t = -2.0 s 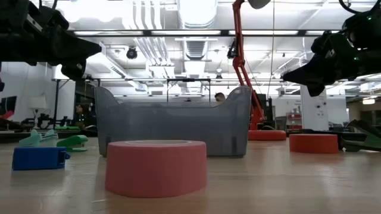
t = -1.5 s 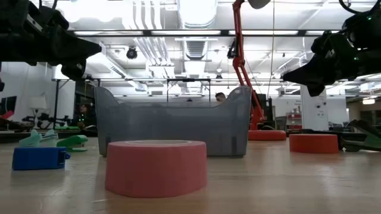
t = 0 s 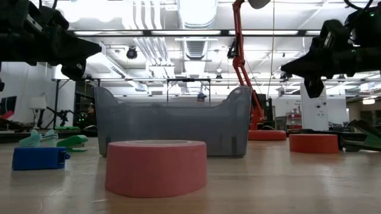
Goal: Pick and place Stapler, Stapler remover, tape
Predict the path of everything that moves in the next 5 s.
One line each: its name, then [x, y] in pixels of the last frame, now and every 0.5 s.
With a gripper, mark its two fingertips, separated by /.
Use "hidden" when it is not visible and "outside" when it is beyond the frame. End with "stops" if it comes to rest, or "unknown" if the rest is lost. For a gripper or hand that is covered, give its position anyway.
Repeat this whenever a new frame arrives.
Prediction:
red tape roll: [314, 143] [314, 143] [314, 143] [314, 143] [314, 143] [314, 143] [315, 142] [302, 127] [253, 93] [205, 58] [205, 74]
robot's right gripper: [280, 67]/[280, 67] [299, 47]/[298, 47] [303, 26]/[303, 26] [305, 76]/[300, 84] [317, 129]/[308, 126] [319, 142]/[312, 138] [323, 146]/[319, 144] [300, 120]/[298, 120] [230, 53]/[230, 53] [200, 56]/[201, 57] [199, 72]/[200, 73]

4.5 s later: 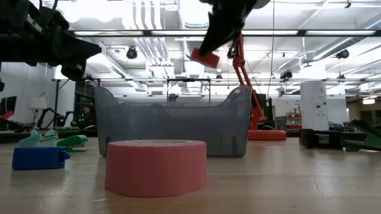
red tape roll: [205, 58] [205, 74] [208, 105] hidden hidden hidden hidden hidden hidden hidden hidden
robot's right gripper: [200, 56]/[201, 57] [199, 72]/[200, 73] [203, 103]/[205, 103] [202, 114]/[205, 114] [202, 114]/[206, 114] [200, 98]/[204, 100] [193, 71]/[193, 73] [219, 53]/[215, 59] [322, 84]/[310, 88] outside outside

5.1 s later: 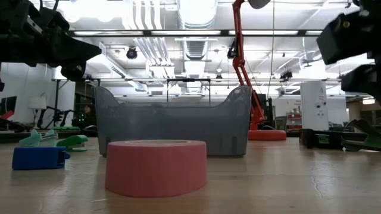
green tape roll: hidden hidden hidden [279, 66] [252, 74] [218, 84] hidden hidden hidden hidden hidden
robot's right gripper: outside outside [371, 130]/[365, 130] [289, 74]/[287, 74] [222, 55]/[221, 54] [203, 76]/[204, 76] [209, 107]/[209, 106] [213, 121]/[213, 120] [211, 118]/[213, 117] [220, 96]/[223, 95] [221, 60]/[223, 62]

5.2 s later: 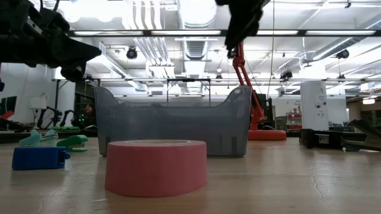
pink tape roll: [156, 168] [156, 168] [156, 168] [156, 168] [156, 168] [156, 168] [143, 161] [148, 163] [153, 165] [158, 168] [134, 55]
robot's right gripper: [227, 46]/[228, 49] [210, 6]/[207, 14] [177, 12]/[174, 24] [169, 31]/[165, 42] [180, 39]/[174, 57] [161, 96]/[155, 110] [55, 123]/[86, 141] [93, 91]/[118, 109] [126, 152]/[145, 156] [142, 164]/[145, 164] [109, 34]/[112, 40]

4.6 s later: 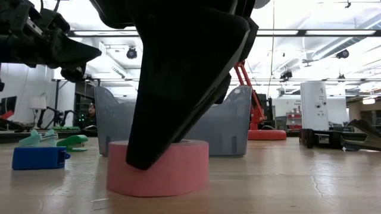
pink tape roll: [158, 168] [128, 27] [158, 29] [185, 50] [199, 80] hidden hidden hidden hidden hidden hidden
robot's right gripper: [142, 160]/[144, 160] [118, 9]/[120, 14] outside/[157, 0] [183, 50]/[183, 51] [198, 92]/[199, 92] [206, 112]/[207, 112] [204, 108]/[209, 109] [214, 78]/[219, 82] [267, 68]/[274, 75] [298, 96]/[303, 98] [307, 106]/[319, 105]

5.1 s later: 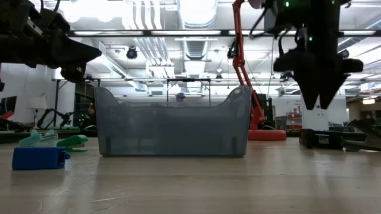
black stapler: [333, 139] [333, 139] [335, 140] [338, 140] [337, 140] [317, 138] [272, 88] [212, 45] [208, 63] [206, 82] [202, 97]
robot's right gripper: [311, 110]/[323, 109] [288, 118]/[302, 119] [288, 130]/[303, 131] [293, 124]/[309, 127] [302, 140]/[317, 140] [309, 139]/[310, 139] [277, 92]/[278, 92] [201, 35]/[202, 36] [214, 71]/[215, 71] [212, 80]/[212, 80] [205, 101]/[206, 101]

